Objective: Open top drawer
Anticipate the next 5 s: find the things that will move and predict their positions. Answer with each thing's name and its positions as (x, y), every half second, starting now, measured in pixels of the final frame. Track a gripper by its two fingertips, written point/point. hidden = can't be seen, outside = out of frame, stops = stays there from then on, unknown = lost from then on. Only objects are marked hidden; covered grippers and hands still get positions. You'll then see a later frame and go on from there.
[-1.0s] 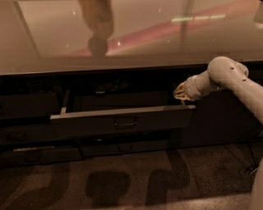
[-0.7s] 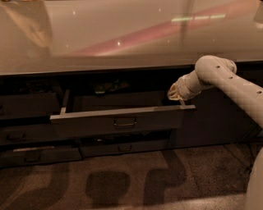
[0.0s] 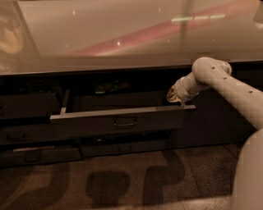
dark gray drawer: (123, 112) (123, 112) (123, 112) (123, 113) (124, 116) (124, 120) (125, 121) (125, 121) (125, 121) (125, 123) (126, 130)
green chip bag: (111, 84) (111, 84) (111, 84) (111, 86) (111, 90) (111, 95) (111, 97) (111, 97) (111, 97) (111, 99) (111, 106)
robot gripper: (167, 98)/(168, 101) (165, 99)/(167, 102) (165, 99)/(167, 102) (164, 96)/(168, 106) (163, 87)/(173, 116) (163, 87)/(175, 121) (164, 90)/(176, 125) (162, 91)/(175, 125) (163, 94)/(175, 127) (172, 89)/(179, 126) (180, 92)/(184, 135)

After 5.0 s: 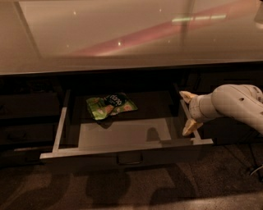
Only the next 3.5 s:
dark gray drawer: (126, 130) (126, 130) (126, 132) (127, 139) (127, 142) stops
green chip bag: (111, 106) (111, 107) (111, 109) (111, 117) (111, 120) stops
robot gripper: (180, 92)/(184, 135) (177, 97)/(182, 139) (173, 107)/(178, 146) (174, 110)/(179, 155) (176, 119)/(182, 164) (172, 118)/(180, 163) (159, 114)/(171, 161) (147, 110)/(162, 160)

